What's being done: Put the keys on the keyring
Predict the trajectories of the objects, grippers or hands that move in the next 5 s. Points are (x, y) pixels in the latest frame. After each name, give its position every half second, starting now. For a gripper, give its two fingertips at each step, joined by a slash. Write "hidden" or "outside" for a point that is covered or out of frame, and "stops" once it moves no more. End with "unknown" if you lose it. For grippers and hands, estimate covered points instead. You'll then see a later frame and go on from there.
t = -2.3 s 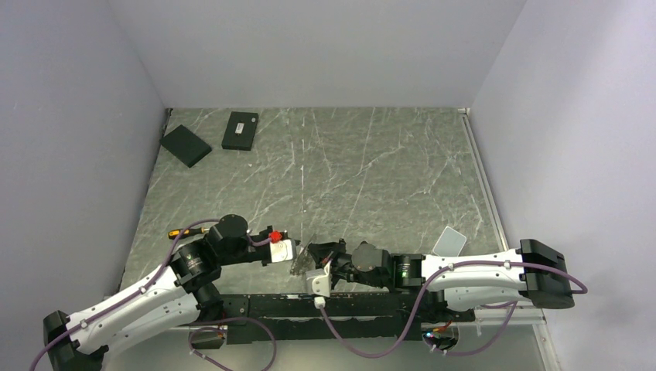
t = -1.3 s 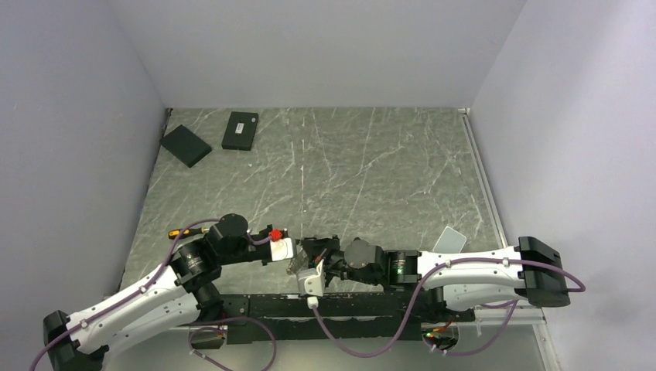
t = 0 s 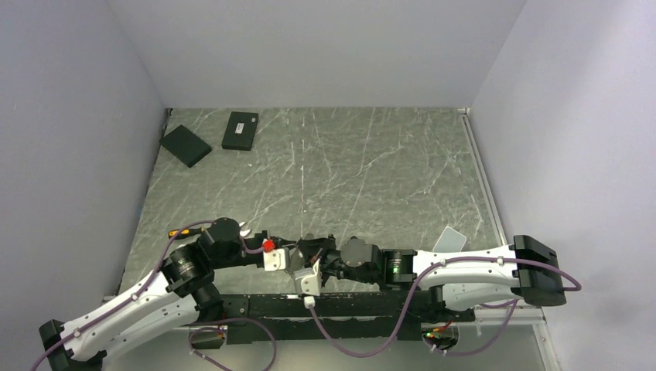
large metal keyring disc: (296, 262) (299, 259) (295, 244) (303, 239) stops
robot's left gripper: (296, 242)/(296, 245) (292, 230)/(295, 250) (288, 215)/(294, 226) (298, 216)/(303, 223) (300, 218)/(303, 223) (303, 217)/(307, 223) (304, 219)/(305, 220) (304, 221)/(304, 221) (302, 225)/(303, 225) (304, 226)/(306, 230) (303, 220)/(307, 229)
robot's right gripper: (298, 243)/(298, 242) (298, 236)/(298, 236) (301, 224)/(301, 223) (303, 217)/(303, 217) (305, 215)/(306, 214) (305, 217)/(305, 217) (305, 219)/(305, 219) (306, 218)/(306, 218) (304, 221)/(304, 221) (307, 222)/(307, 222) (310, 221)/(310, 221)

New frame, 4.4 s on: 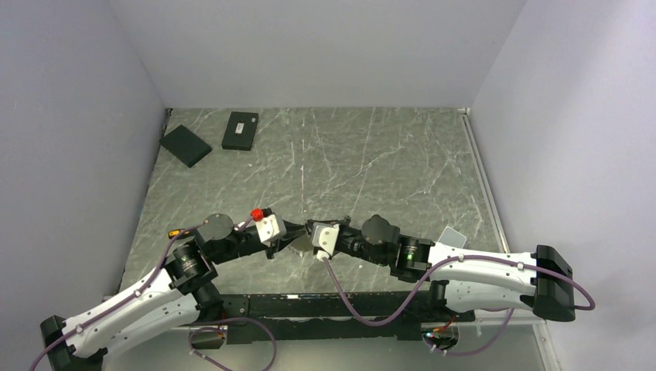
robot's right gripper: (307, 222)/(307, 222) (309, 221)/(309, 221) (309, 220)/(309, 220) (309, 220)/(309, 220) (309, 220)/(309, 220) (309, 220)/(309, 220) (308, 221)/(308, 220) (306, 225)/(306, 225) (304, 222)/(304, 222) (302, 225)/(302, 224) (305, 236)/(308, 224)

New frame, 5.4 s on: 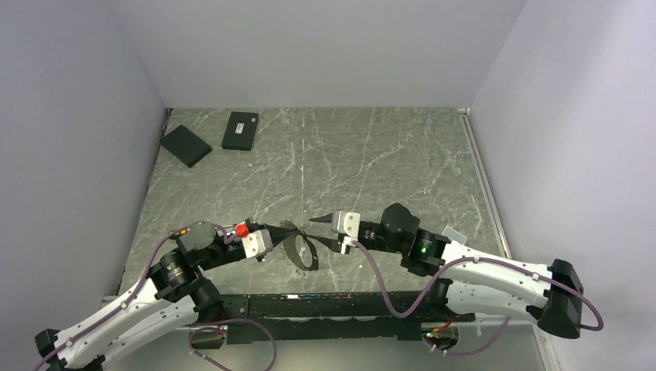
large metal keyring disc: (299, 247) (301, 241) (300, 246) (302, 244) (303, 243) (305, 241) (307, 241) (313, 240) (316, 244) (309, 246) (298, 252)
robot's right gripper: (307, 235)/(309, 221) (301, 232)/(302, 224) (301, 228)/(301, 228) (301, 229)/(301, 229) (307, 227)/(307, 226) (307, 226)/(307, 226) (309, 224)/(310, 220) (313, 213)/(317, 204) (306, 229)/(307, 220) (302, 237)/(303, 229) (302, 231)/(302, 230)

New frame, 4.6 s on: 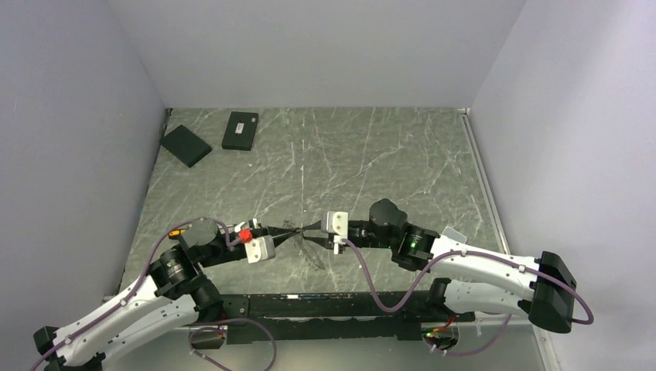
robot's left gripper: (300, 230)/(300, 230) (304, 230)/(304, 230) (312, 223)/(312, 223) (308, 226)/(308, 226) (307, 227)/(307, 227) (308, 228)/(308, 228) (308, 231)/(308, 232) (301, 221)/(305, 240) (295, 219)/(301, 229) (300, 210)/(305, 218) (310, 217)/(314, 225)
robot's right gripper: (302, 236)/(302, 229) (302, 230)/(302, 229) (306, 223)/(307, 218) (312, 229)/(313, 220) (308, 232)/(309, 224) (308, 230)/(308, 227) (308, 232)/(308, 231) (311, 225)/(311, 225) (311, 209)/(311, 209) (317, 215)/(317, 214) (317, 219)/(318, 219)

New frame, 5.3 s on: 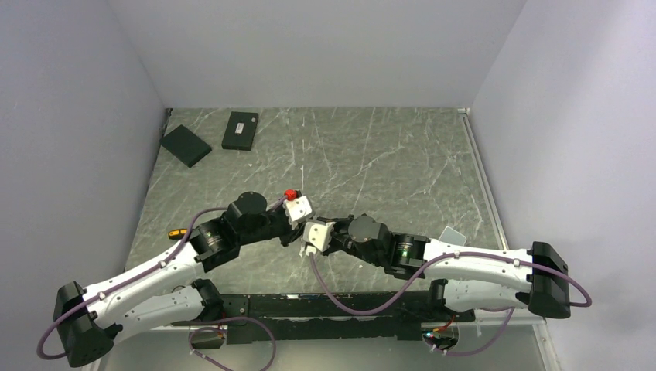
robot's left gripper: (312, 219)/(315, 225) (316, 219)/(317, 223) (316, 219)/(318, 225) (316, 223)/(317, 225) (313, 226)/(313, 226) (306, 228)/(306, 228) (301, 226)/(301, 226) (304, 228)/(304, 228) (307, 230)/(307, 230) stops
robot's right gripper: (318, 218)/(318, 218) (318, 218)/(318, 218) (319, 219)/(319, 218) (319, 220)/(319, 220) (316, 214)/(316, 214) (322, 215)/(326, 207) (314, 231)/(315, 226) (309, 246)/(311, 230) (308, 237)/(309, 230) (313, 231)/(313, 229) (311, 235)/(313, 223)

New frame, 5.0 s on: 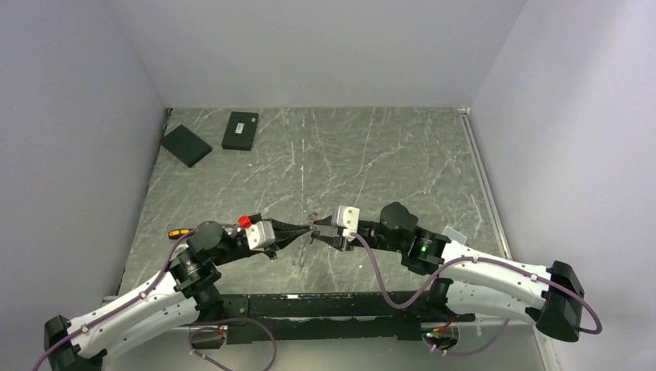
large metal keyring disc: (308, 241) (309, 241) (311, 242) (309, 233) (294, 227) (292, 226) (289, 226) (290, 226) (289, 226) (290, 224) (298, 219)
robot's left gripper: (310, 228)/(310, 228) (309, 227)/(309, 227) (309, 229)/(309, 229) (296, 209)/(306, 233) (254, 194)/(280, 217) (234, 192)/(264, 210) (236, 193)/(266, 211) (235, 192)/(265, 208) (231, 192)/(262, 206) (227, 192)/(258, 205) (226, 192)/(257, 204)
robot's right gripper: (311, 235)/(313, 224) (314, 233)/(316, 221) (312, 230)/(312, 228) (310, 222)/(310, 222) (288, 207)/(288, 206) (313, 204)/(313, 204) (321, 225)/(326, 216) (314, 209)/(327, 195) (305, 221)/(315, 211) (301, 225)/(311, 216) (309, 202)/(322, 189)

